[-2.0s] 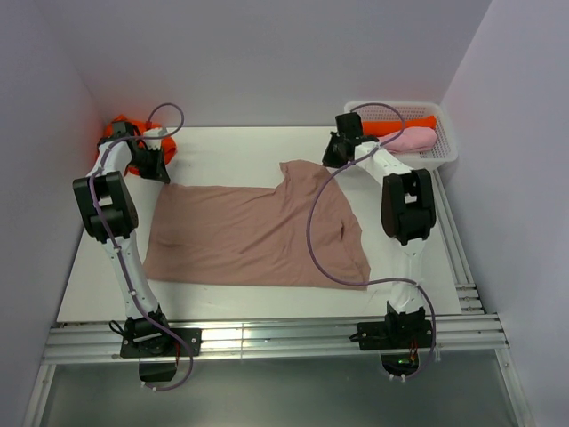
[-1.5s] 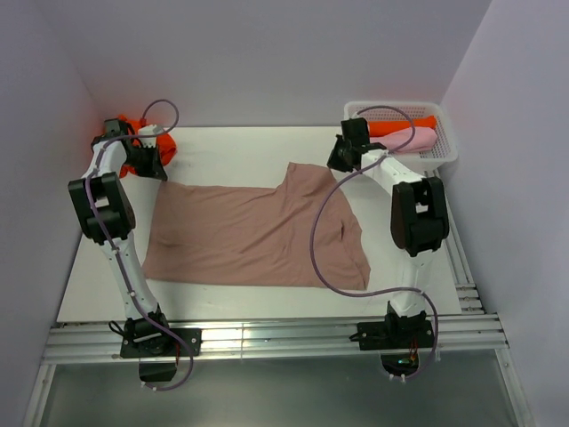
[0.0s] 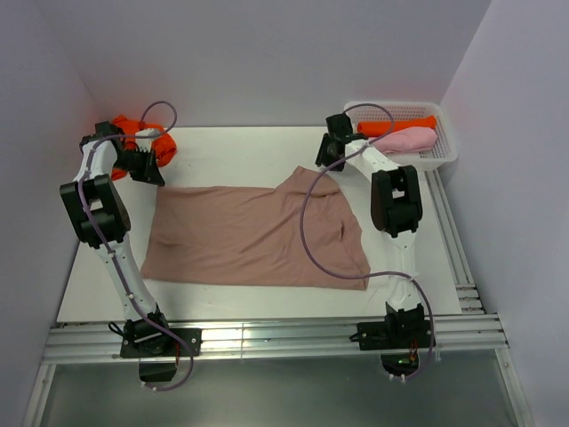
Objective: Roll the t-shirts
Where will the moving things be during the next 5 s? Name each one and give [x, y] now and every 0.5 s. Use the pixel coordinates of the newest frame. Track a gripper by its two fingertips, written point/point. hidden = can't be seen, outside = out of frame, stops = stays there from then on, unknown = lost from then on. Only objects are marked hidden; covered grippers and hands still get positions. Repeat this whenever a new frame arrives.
dusty pink-brown t-shirt: [260, 234] [260, 234] [260, 234] [261, 230] [257, 239] [257, 244] stops
robot's left gripper: [165, 183]/[165, 183] [166, 183]/[166, 183] [168, 183]/[168, 183] [165, 184]/[165, 184] [159, 189]/[159, 189] [158, 202]/[158, 202] [157, 216]/[157, 216] [156, 226]/[158, 227] [144, 226]/[151, 229] [138, 219]/[145, 223] [139, 218]/[146, 221]
robot's right gripper: [319, 166]/[329, 169] [315, 172]/[322, 174] [322, 173]/[322, 173] [329, 155]/[329, 155] [334, 192]/[334, 192] [336, 208]/[336, 208] [339, 224]/[339, 224] [334, 241]/[342, 244] [322, 219]/[334, 223] [320, 222]/[323, 223] [311, 242]/[311, 242]

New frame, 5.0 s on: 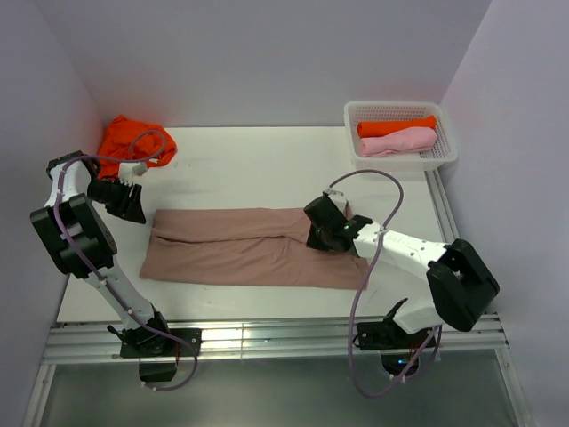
robot's left gripper: [139, 218]/[146, 221] [140, 217]/[147, 220] [141, 216]/[148, 219] [142, 217]/[149, 220] [143, 221]/[150, 224] [144, 231]/[151, 234] [140, 219]/[149, 222] [141, 197]/[153, 197] [156, 204]/[167, 204] [169, 208]/[177, 208] [153, 202]/[166, 202]
robot's right gripper: [311, 242]/[311, 242] [316, 232]/[324, 235] [318, 223]/[327, 225] [317, 229]/[317, 229] [305, 244]/[305, 244] [299, 259]/[304, 260] [312, 234]/[322, 237] [339, 195]/[351, 202] [344, 200]/[344, 200] [354, 200]/[354, 200] [354, 205]/[354, 205]

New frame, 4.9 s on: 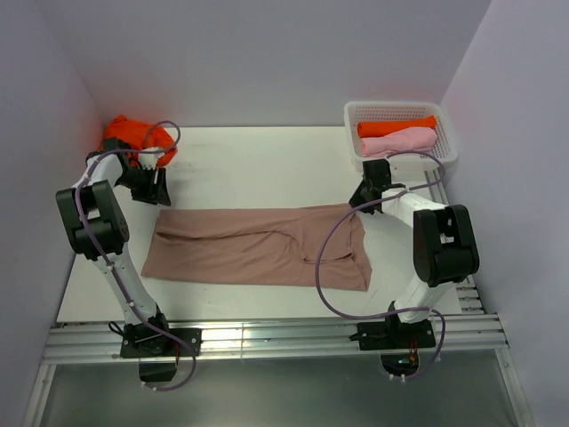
dusty pink-brown t-shirt: [260, 247] [261, 247] [261, 246] [262, 244] [267, 234] stops
robot's left gripper: [157, 203]/[170, 204] [154, 216]/[166, 215] [166, 217]/[170, 217] [170, 200]/[170, 200] [170, 190]/[170, 190] [169, 190]/[180, 188] [138, 208]/[149, 208] [156, 241]/[165, 242] [163, 249]/[163, 249] [153, 250]/[159, 251] [149, 205]/[155, 207]
robot's right gripper: [354, 205]/[354, 205] [354, 206]/[354, 206] [353, 206]/[353, 206] [355, 201]/[355, 201] [362, 192]/[362, 192] [361, 192]/[370, 197] [356, 198]/[365, 203] [352, 215]/[360, 220] [353, 214]/[361, 219] [354, 219]/[363, 224] [346, 211]/[355, 215]

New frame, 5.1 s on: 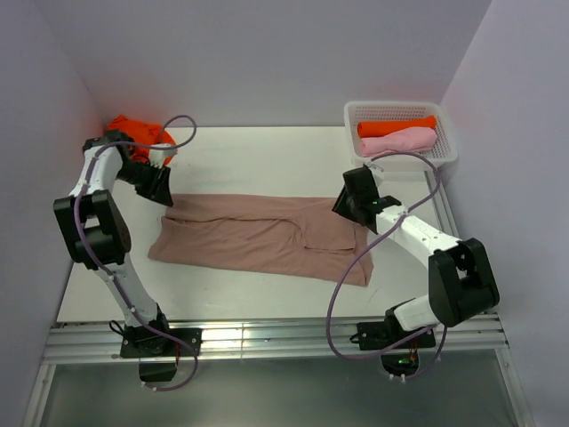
robot's left gripper: [167, 202]/[172, 204] [180, 215]/[183, 216] [176, 217]/[178, 217] [166, 203]/[171, 204] [173, 219]/[176, 220] [176, 216]/[178, 217] [168, 206]/[173, 208] [166, 221]/[170, 224] [172, 223]/[176, 225] stops
robot's right gripper: [337, 207]/[346, 211] [332, 214]/[341, 218] [340, 218]/[349, 222] [341, 217]/[350, 221] [334, 215]/[342, 220] [332, 218]/[341, 222] [334, 218]/[343, 223] [335, 220]/[344, 225] [335, 220]/[344, 225] [335, 221]/[344, 226] [344, 221]/[358, 229]

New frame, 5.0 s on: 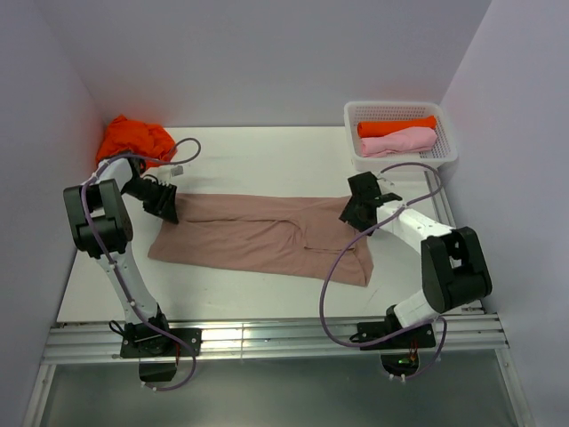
dusty pink-brown t-shirt: [267, 236] [267, 236] [266, 235] [275, 234] [305, 234] [318, 234] stops
robot's left gripper: [173, 220]/[178, 222] [171, 202]/[178, 206] [165, 200]/[171, 204] [161, 201]/[167, 204] [159, 200]/[165, 204] [166, 198]/[174, 202] [205, 185]/[214, 187] [219, 194]/[227, 195] [221, 195]/[229, 197] [225, 199]/[228, 199] [226, 203]/[226, 203]
robot's right gripper: [346, 221]/[360, 229] [348, 226]/[368, 237] [355, 234]/[356, 235] [367, 225]/[367, 225] [402, 227]/[402, 227] [408, 225]/[420, 232] [306, 217]/[318, 222] [217, 232]/[229, 234] [204, 245]/[216, 247] [202, 255]/[214, 256] [211, 257]/[211, 257]

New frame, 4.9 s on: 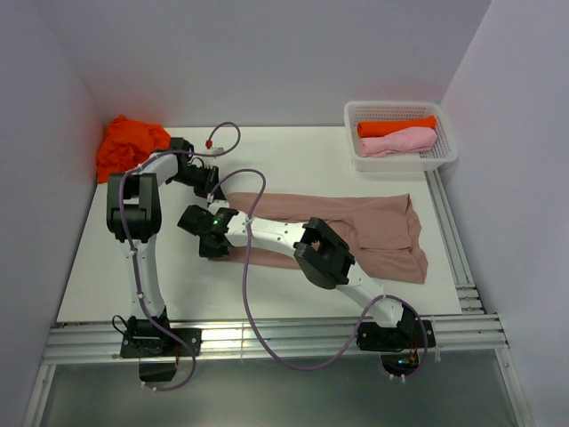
robot's left gripper: [226, 202]/[226, 202] [215, 209]/[215, 209] [204, 211]/[204, 211] [209, 208]/[209, 208] [219, 203]/[219, 203] [226, 203]/[229, 204] [226, 202]/[235, 207] [222, 195]/[234, 199] [218, 199]/[229, 203] [221, 206]/[223, 207] [208, 210]/[208, 210]
robot's right gripper: [211, 257]/[211, 257] [205, 267]/[205, 267] [197, 263]/[197, 263] [211, 263]/[211, 263] [220, 264]/[220, 264] [226, 264]/[226, 264] [234, 267]/[234, 267] [235, 265]/[235, 265] [234, 265]/[234, 265] [230, 262]/[230, 262] [223, 257]/[223, 257]

